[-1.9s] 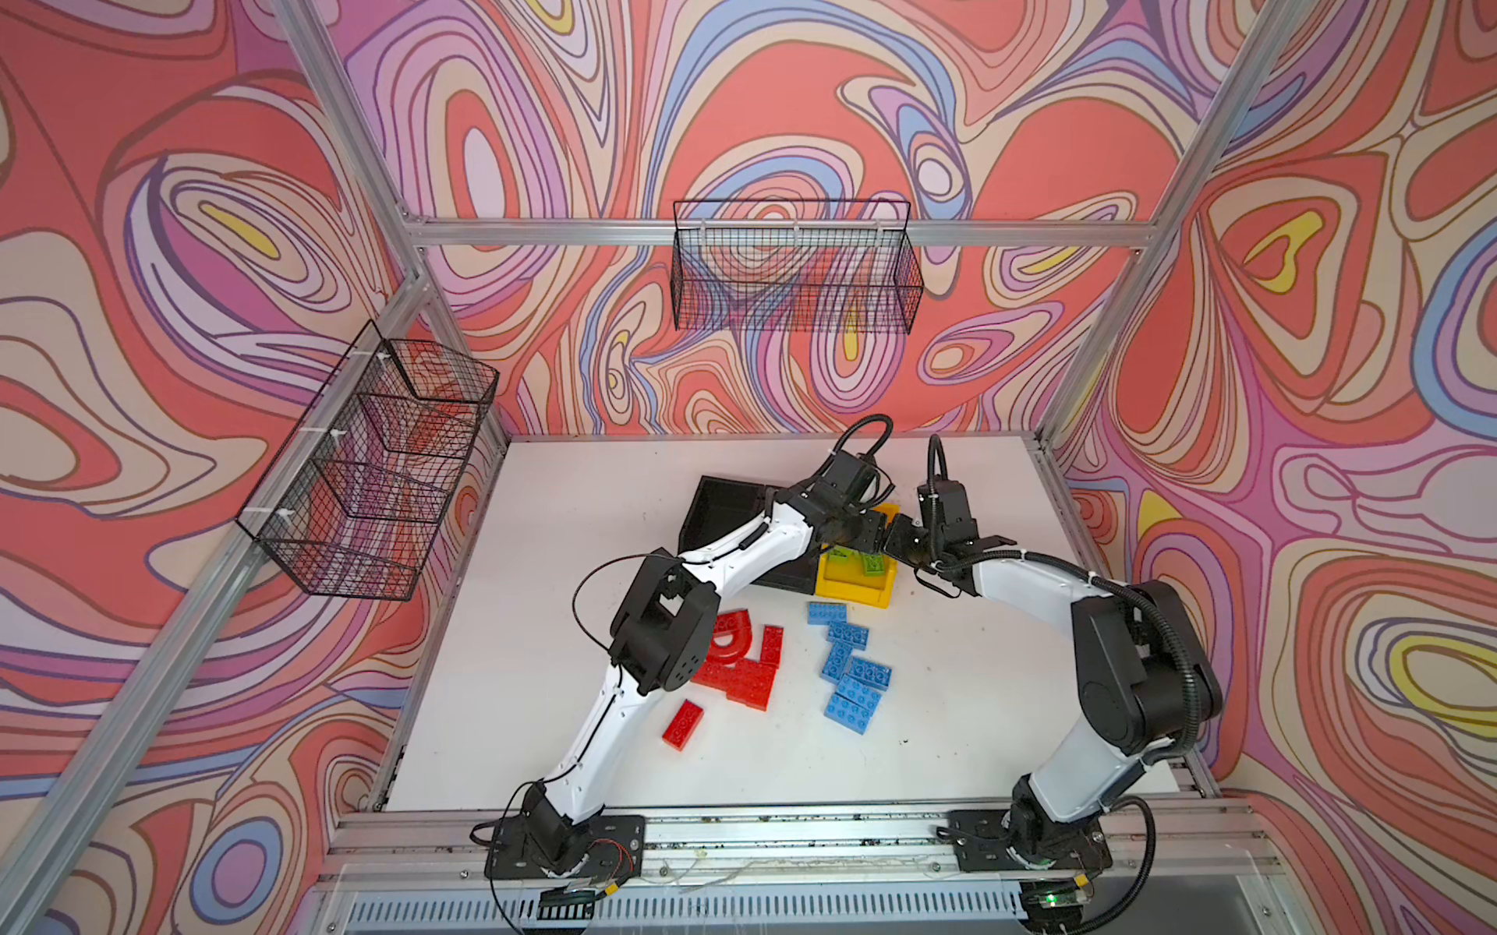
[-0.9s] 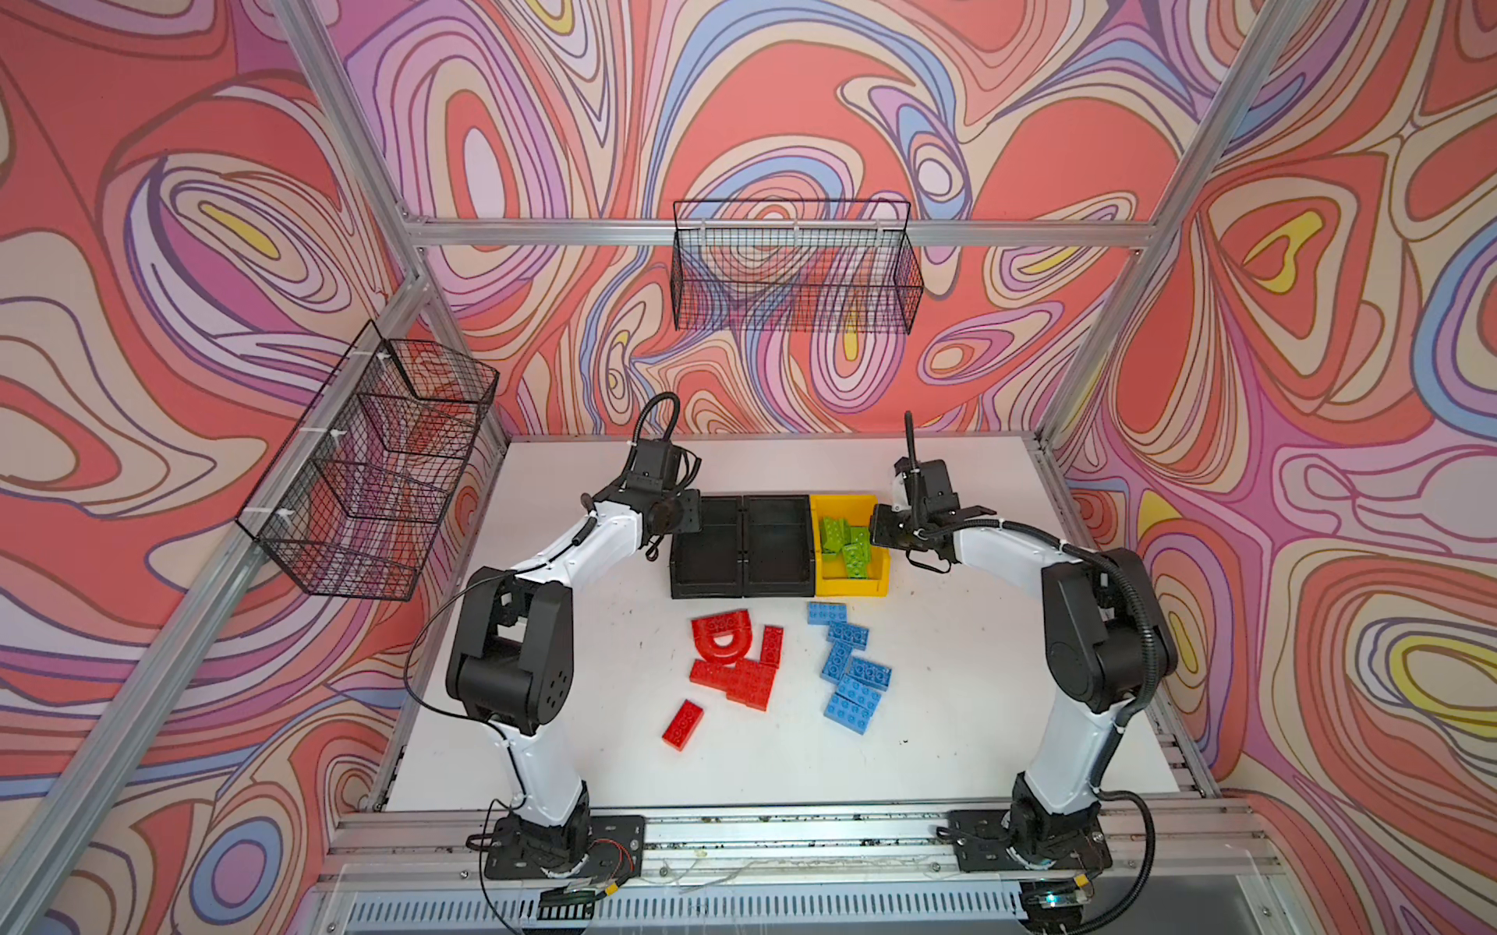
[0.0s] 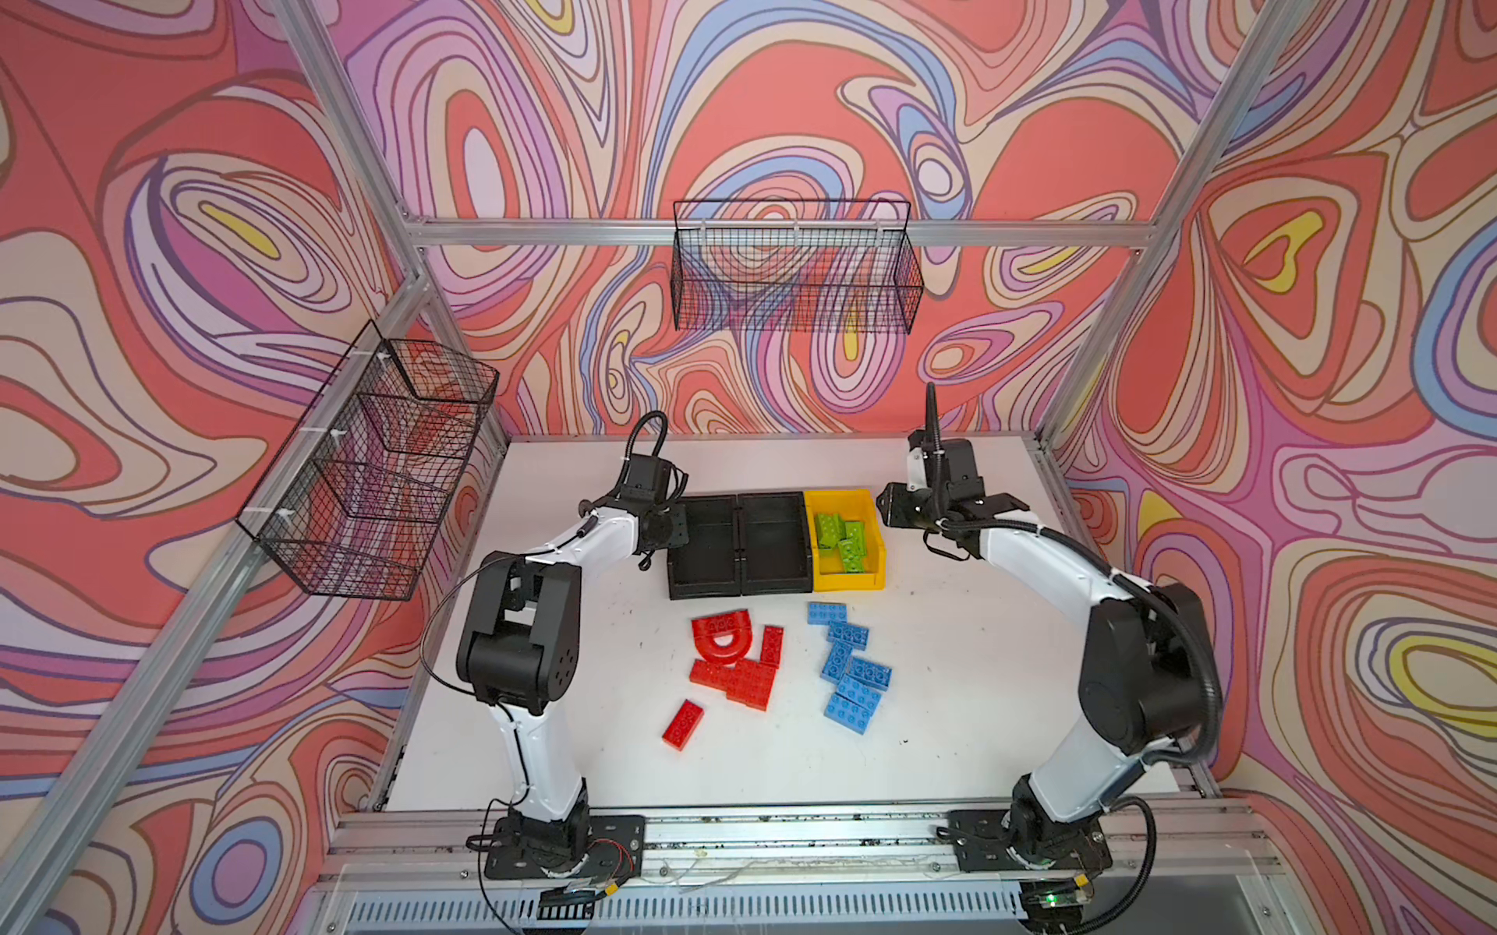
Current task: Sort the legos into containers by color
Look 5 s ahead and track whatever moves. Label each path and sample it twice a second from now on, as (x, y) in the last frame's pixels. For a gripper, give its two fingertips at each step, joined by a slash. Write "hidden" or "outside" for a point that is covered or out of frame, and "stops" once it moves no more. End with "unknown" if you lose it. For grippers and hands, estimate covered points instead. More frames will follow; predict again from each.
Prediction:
blue lego brick: (835, 662) (835, 662) (835, 662) (834, 661) (826, 657) (814, 657) (812, 657) (807, 654) (784, 568) (773, 537) (760, 535)
robot's right gripper: (877, 502)/(896, 503) (855, 631)/(877, 628) (834, 654)/(857, 651) (825, 659)/(851, 657) (813, 658)/(841, 654) (806, 653)/(833, 649) (796, 652)/(824, 646) (804, 660)/(819, 656) (769, 569)/(785, 566) (759, 538)/(774, 537) (745, 520)/(769, 520)

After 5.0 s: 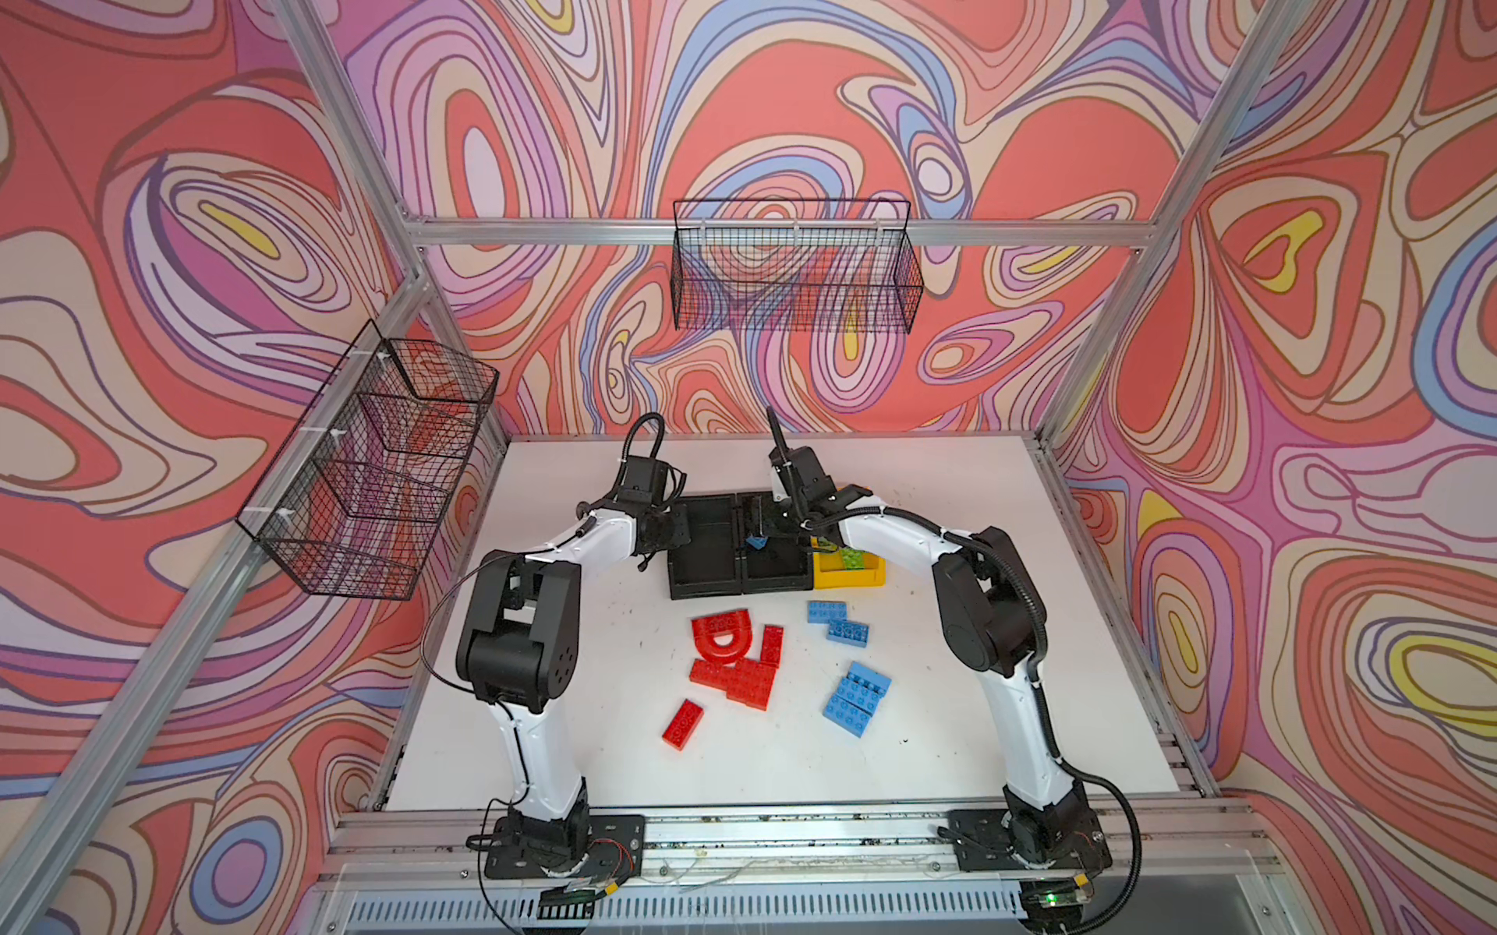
blue lego brick: (847, 633) (847, 633) (847, 633) (847, 633) (848, 633) (841, 611) (793, 536) (764, 550) (763, 563) stops
robot's right gripper: (745, 520)/(769, 520) (793, 544)/(819, 535) (844, 643)/(881, 628) (840, 643)/(875, 622) (836, 639)/(856, 625) (839, 627)/(851, 618) (769, 519)/(783, 515) (748, 522)/(773, 519) (780, 529)/(813, 524) (820, 619)/(862, 609) (808, 613)/(849, 604)

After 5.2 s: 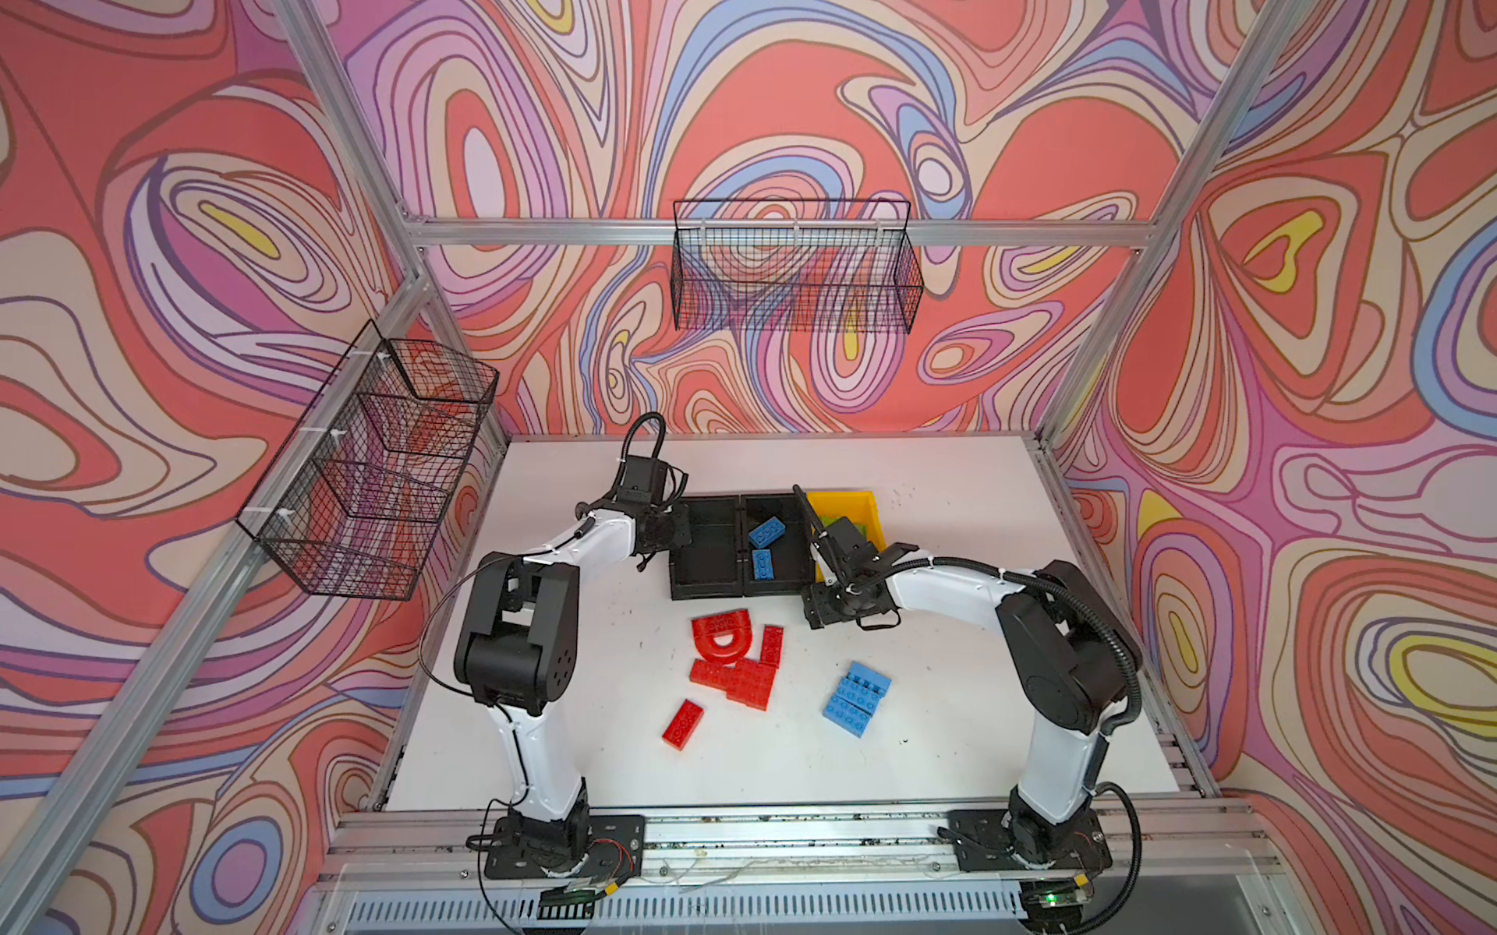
blue lego brick: (868, 678) (868, 678) (868, 678) (868, 678) (868, 678) (868, 678) (868, 678) (861, 666) (826, 604) (791, 543) (779, 537)
robot's right gripper: (807, 614)/(845, 605) (812, 610)/(845, 602) (792, 566)/(824, 557) (761, 541)/(795, 528) (778, 543)/(818, 528) (863, 667)/(901, 656) (860, 683)/(895, 674) (862, 678)/(878, 674) (841, 598)/(851, 596) (775, 529)/(786, 527) (758, 527)/(784, 523)

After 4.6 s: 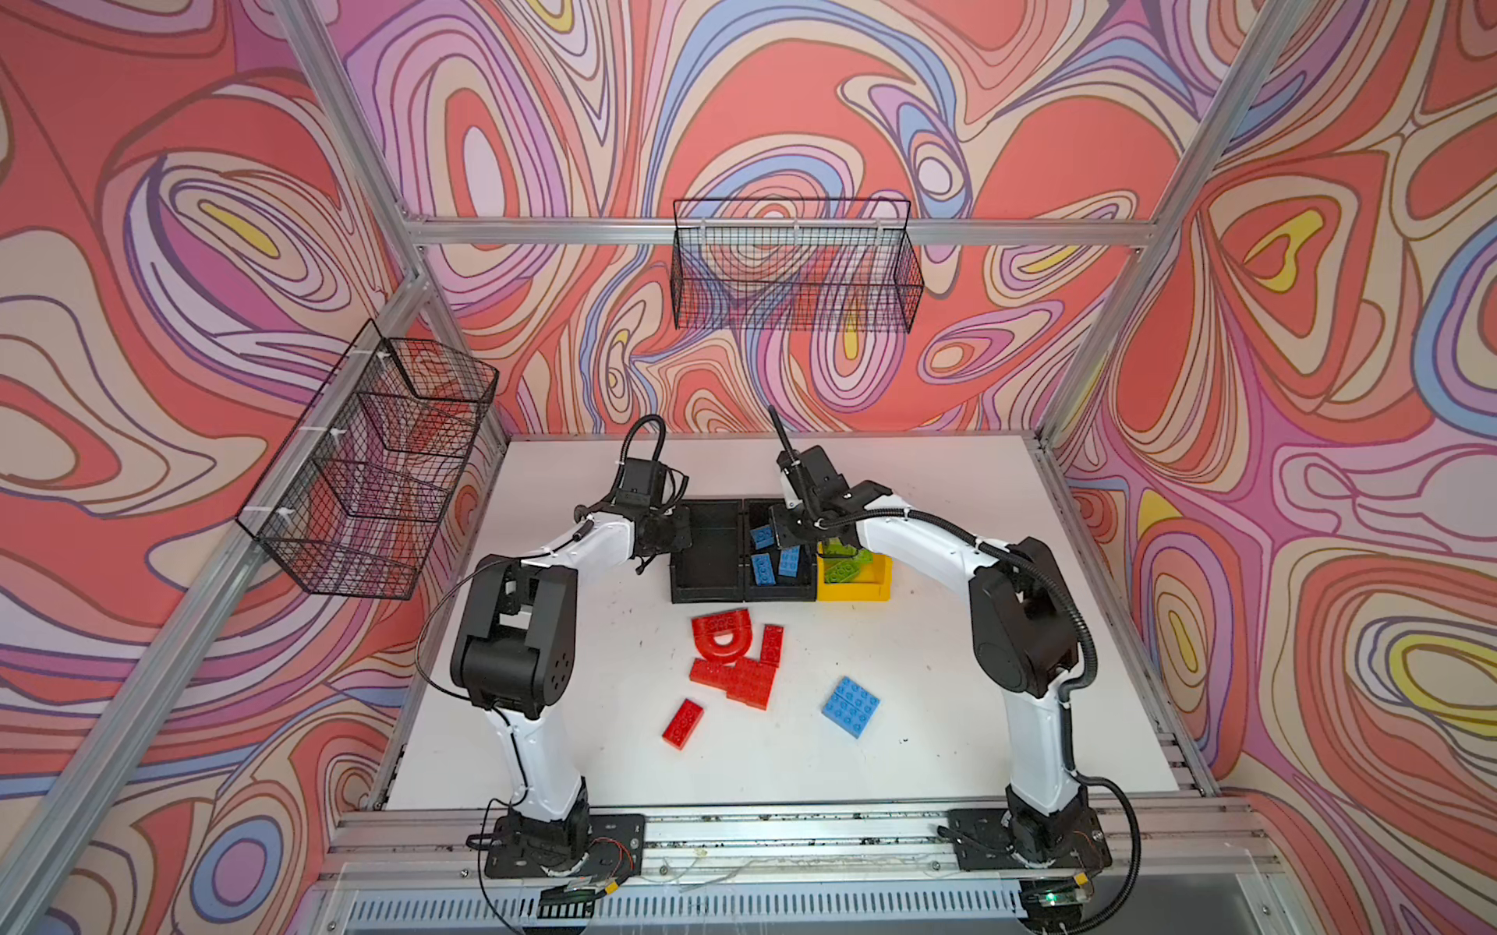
blue lego brick: (856, 697) (856, 697) (856, 697) (856, 697) (856, 697) (851, 690) hidden hidden (800, 524) (796, 531) (793, 535)
blue lego brick: (844, 715) (844, 715) (844, 715) (844, 715) (842, 715) (819, 699) stops
robot's right gripper: (774, 529)/(784, 527) (760, 526)/(787, 521) (824, 617)/(859, 607) (877, 713)/(913, 707) (868, 732)/(902, 724) (843, 709)/(878, 698) (850, 709)/(874, 701) (851, 691)/(867, 685) (795, 543)/(811, 540) (777, 529)/(808, 523) (819, 614)/(854, 601)

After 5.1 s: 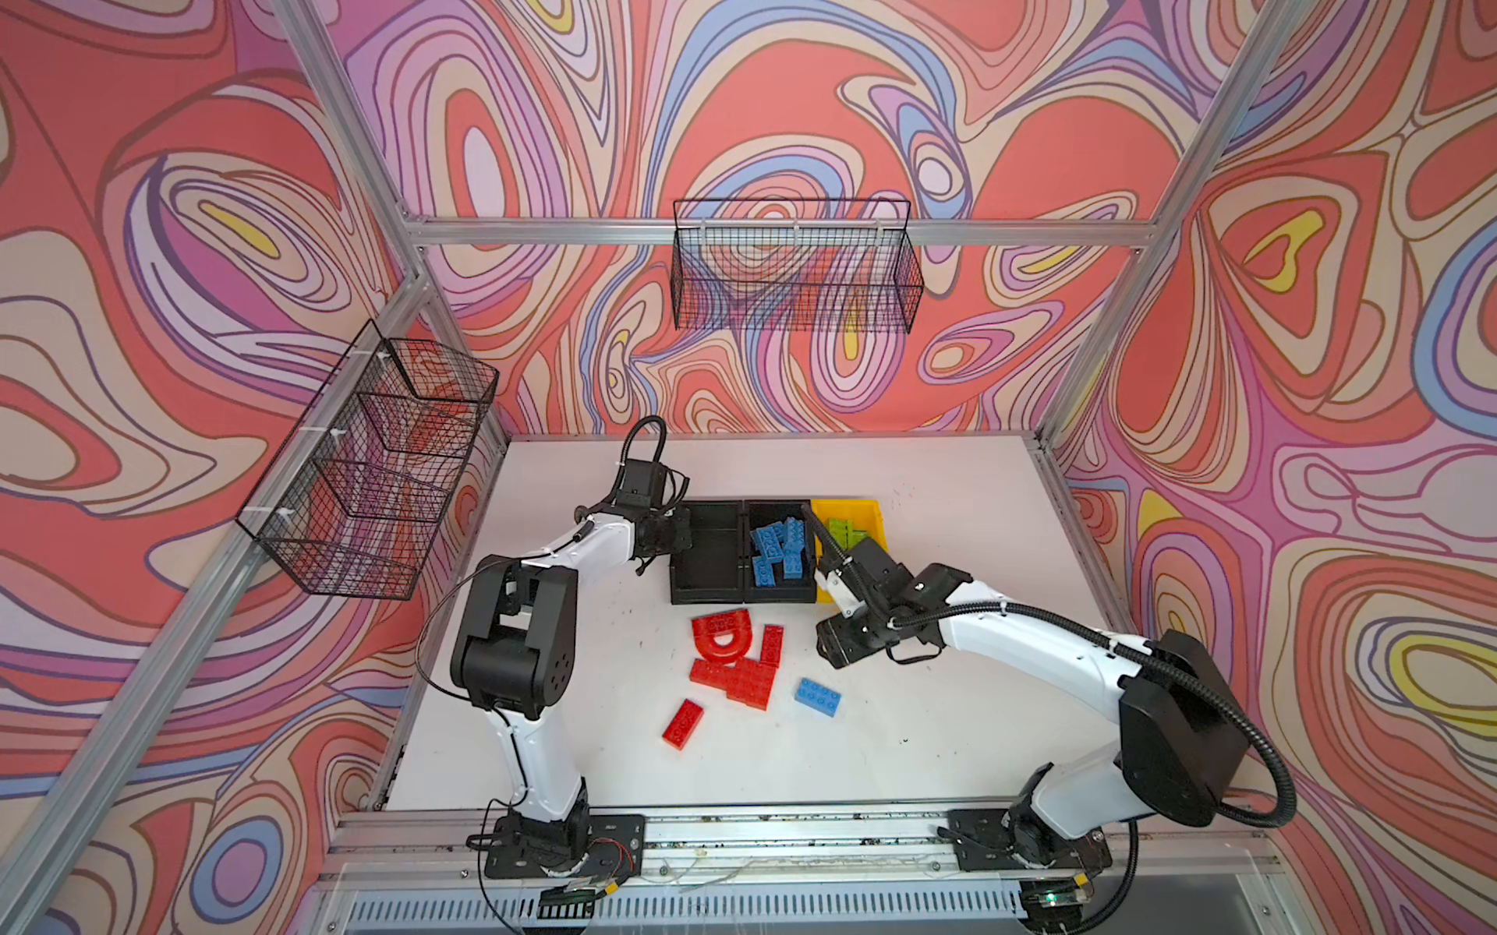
black bin: (709, 552) (709, 552) (709, 552) (709, 552) (709, 552) (709, 552) (713, 554) (736, 539) stops
black bin: (781, 552) (781, 552) (781, 552) (781, 552) (781, 552) (782, 552) (785, 552) (807, 540) stops
yellow bin: (851, 549) (851, 549) (851, 549) (851, 549) (854, 552) (854, 551) (858, 550) (879, 542) stops
green lego brick: hidden (856, 559) (856, 559) (856, 559) (856, 559) (857, 558) (860, 557) (881, 551) stops
blue lego brick: (767, 535) (767, 535) (767, 535) (767, 535) (767, 535) (768, 535) (771, 535) (796, 526) stops
blue lego brick: (763, 570) (763, 570) (763, 570) (763, 570) (763, 570) (763, 571) (767, 572) (788, 560) stops
blue lego brick: (793, 561) (793, 561) (793, 561) (793, 561) (793, 563) (794, 563) (797, 561) (820, 552) stops
blue lego brick: (772, 547) (772, 547) (772, 547) (772, 547) (772, 547) (772, 547) (774, 547) (797, 536) stops
blue lego brick: (793, 535) (793, 535) (793, 535) (793, 535) hidden (794, 535) (797, 535) (820, 526) stops
blue lego brick: (816, 697) (816, 697) (814, 687) (795, 547) (785, 548) (784, 545) (788, 545) (811, 533) stops
robot's left gripper: (682, 537)/(686, 536) (682, 537)/(685, 536) (681, 536)/(684, 536) (682, 536)/(685, 536) (683, 537)/(686, 536) (679, 531)/(689, 529) (659, 515)/(679, 513) (677, 582)/(701, 591) (682, 654)/(704, 682) (680, 693)/(697, 728) (667, 711)/(684, 749)
robot's right gripper: (820, 652)/(855, 636) (807, 713)/(837, 691) (808, 695)/(823, 685) (791, 550)/(808, 546) (766, 526)/(792, 522) (873, 523)/(900, 522) (881, 544)/(887, 544) (907, 536)/(910, 536) stops

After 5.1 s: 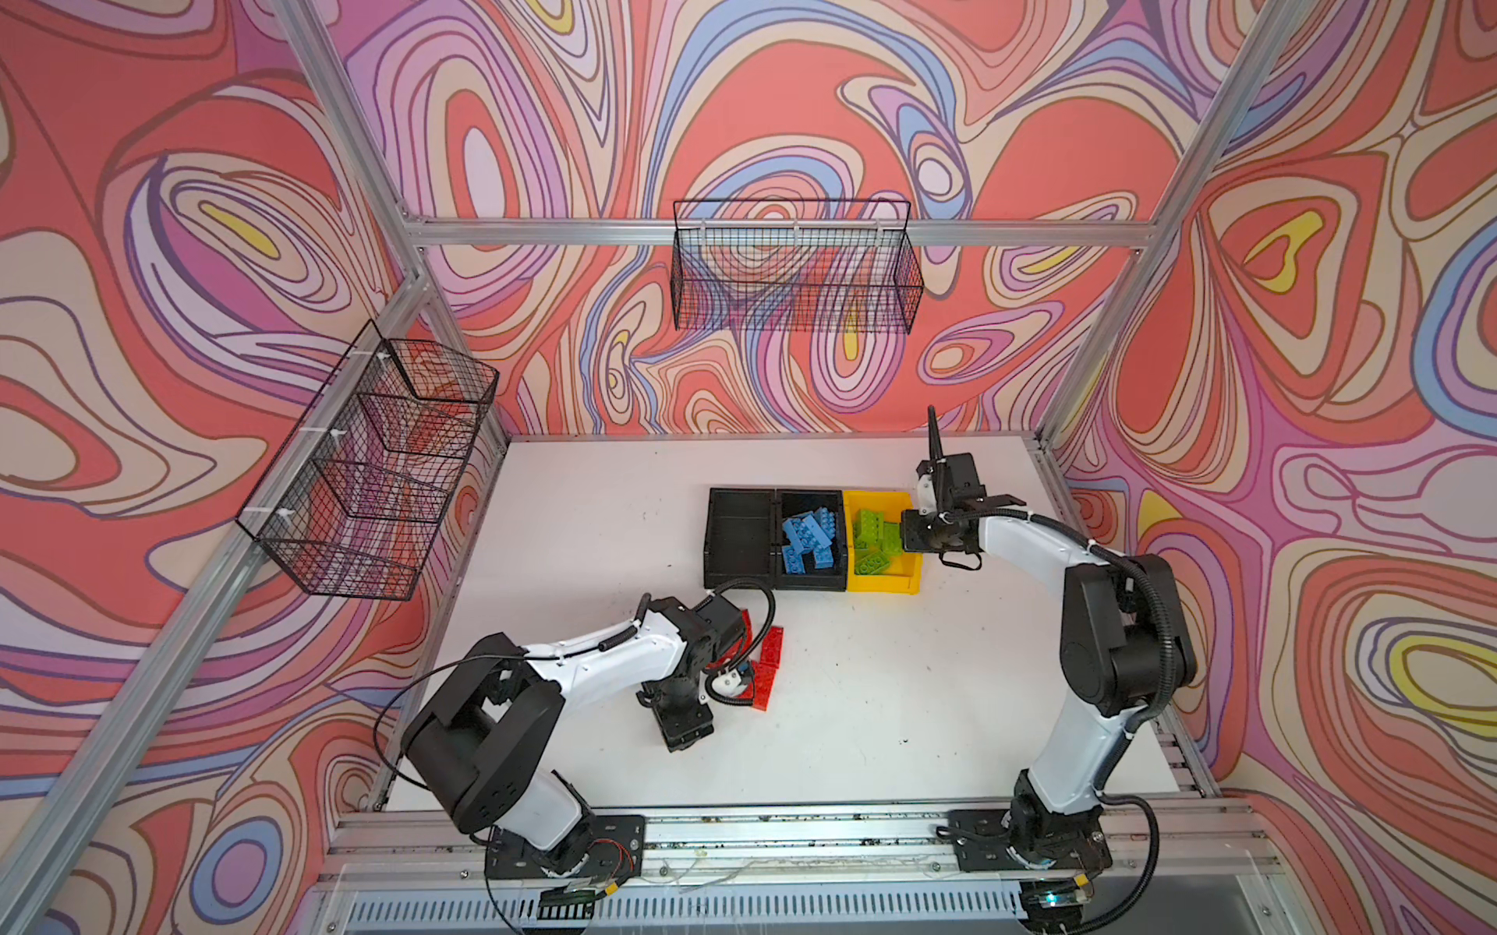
red lego arch: (723, 633) (723, 633) (723, 633) (723, 633) (723, 633) (723, 633) (723, 633) (723, 631) (721, 614) (748, 538) (752, 518)
robot's left gripper: (668, 711)/(684, 748) (678, 715)/(684, 729) (682, 643)/(693, 657) (738, 529)/(752, 536) (731, 519)/(757, 528) (712, 529)/(741, 544) (701, 610)/(719, 635) (716, 607)/(729, 633) (717, 598)/(725, 611) (743, 508)/(756, 516) (741, 512)/(755, 514)

